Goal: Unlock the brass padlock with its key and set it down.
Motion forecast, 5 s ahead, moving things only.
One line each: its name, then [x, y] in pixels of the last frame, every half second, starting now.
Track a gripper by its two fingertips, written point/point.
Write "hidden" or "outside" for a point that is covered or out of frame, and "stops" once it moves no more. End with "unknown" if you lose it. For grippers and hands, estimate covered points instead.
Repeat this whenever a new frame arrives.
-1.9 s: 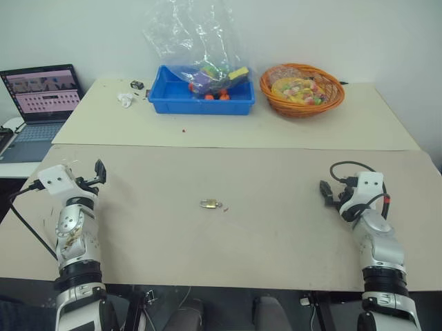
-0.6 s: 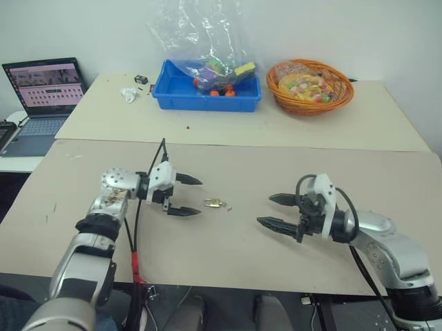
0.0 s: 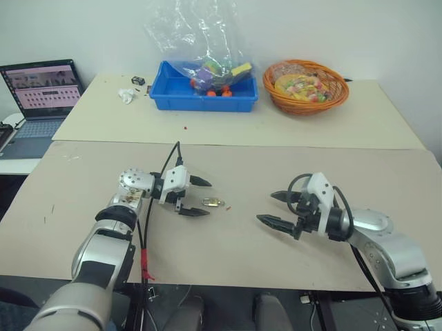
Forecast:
brass padlock: [211, 202] [211, 202] [211, 202] [211, 202] [211, 202] [209, 201] [206, 201] [205, 201] [206, 200] [213, 183] [213, 193]
small silver key: [221, 203] [221, 203] [221, 203] [221, 203] [221, 203] [219, 202] [216, 201] [215, 201] [217, 201] [224, 184] [224, 195]
left gripper: [212, 185]/[210, 213] [209, 195]/[208, 204] [211, 197]/[211, 202] [211, 184]/[210, 203] [218, 192]/[215, 214] [218, 192]/[216, 213] [214, 192]/[213, 212] [208, 195]/[208, 207] [207, 196]/[208, 205] [214, 178]/[214, 188] [214, 187]/[213, 198]
right gripper: [270, 195]/[256, 216] [270, 192]/[256, 213] [271, 190]/[257, 211] [271, 189]/[256, 208] [271, 190]/[254, 209] [271, 188]/[254, 207] [272, 187]/[254, 205] [273, 186]/[255, 204] [275, 184]/[256, 202] [260, 186]/[242, 204] [239, 189]/[223, 205]

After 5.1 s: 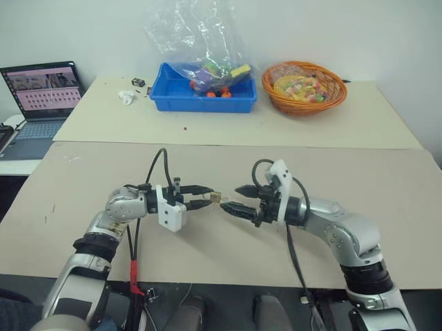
brass padlock: [213, 197] [210, 195] [208, 191] [206, 187] [205, 187] stops
small silver key: [224, 199] [222, 196] [220, 192] [218, 188] [216, 188] [214, 188] [213, 188] [213, 189] [213, 189] hidden hidden
left gripper: [214, 190]/[212, 201] [211, 188]/[210, 200] [209, 184]/[208, 196] [207, 181]/[207, 192] stops
right gripper: [234, 190]/[220, 205] [233, 189]/[219, 203] [228, 186]/[213, 199] [222, 182]/[208, 195] [218, 183]/[209, 192] [214, 186]/[211, 189] [213, 183]/[212, 185] [216, 177]/[213, 179] [218, 171]/[215, 172] [210, 177]/[206, 180] [202, 185]/[198, 190]

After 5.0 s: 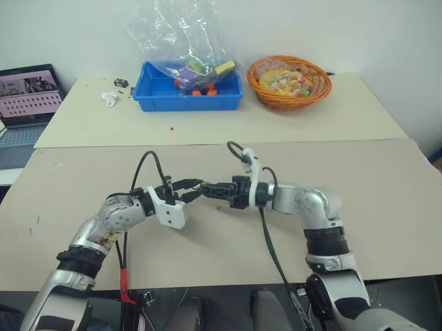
brass padlock: [202, 187] [202, 186] [202, 185] [202, 185] [198, 183] [210, 181] [224, 179] [227, 180] [227, 183] [227, 186] [228, 192]
left gripper: [203, 181]/[203, 191] [203, 180]/[204, 190] [204, 179]/[204, 189] [204, 179]/[204, 190] [202, 170]/[206, 191] [209, 175]/[213, 194] [219, 184]/[222, 195] [222, 188]/[223, 192] [221, 187]/[222, 190] stops
right gripper: [202, 185]/[198, 190] [203, 184]/[199, 187] [203, 183]/[200, 185] [204, 184]/[202, 185] [202, 182]/[200, 183] [215, 179]/[213, 181] [231, 176]/[230, 180] [234, 178]/[233, 181] [235, 180]/[233, 184] [234, 183]/[232, 187] [236, 188]/[233, 193]

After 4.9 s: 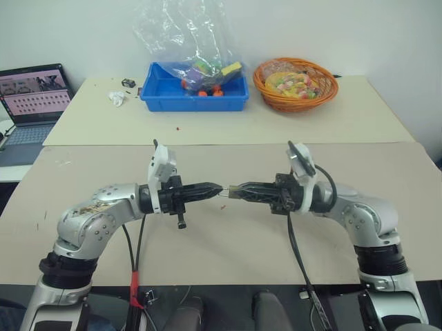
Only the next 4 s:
brass padlock: [229, 192] [225, 194] [220, 184] [238, 190] [239, 202] [240, 203] stops
left gripper: [223, 187]/[223, 189] [222, 183]/[223, 186] [222, 180]/[223, 183] [209, 184]/[209, 187] [207, 197]/[208, 200] [210, 201]/[210, 203] [209, 200]/[209, 203] [204, 200]/[204, 203] [204, 202]/[205, 204]
right gripper: [236, 188]/[233, 193] [233, 189]/[230, 194] [227, 177]/[225, 182] [243, 185]/[241, 188] [243, 197]/[241, 201] [244, 197]/[237, 206] [280, 189]/[272, 197] [326, 174]/[306, 172] [317, 181]/[296, 181]

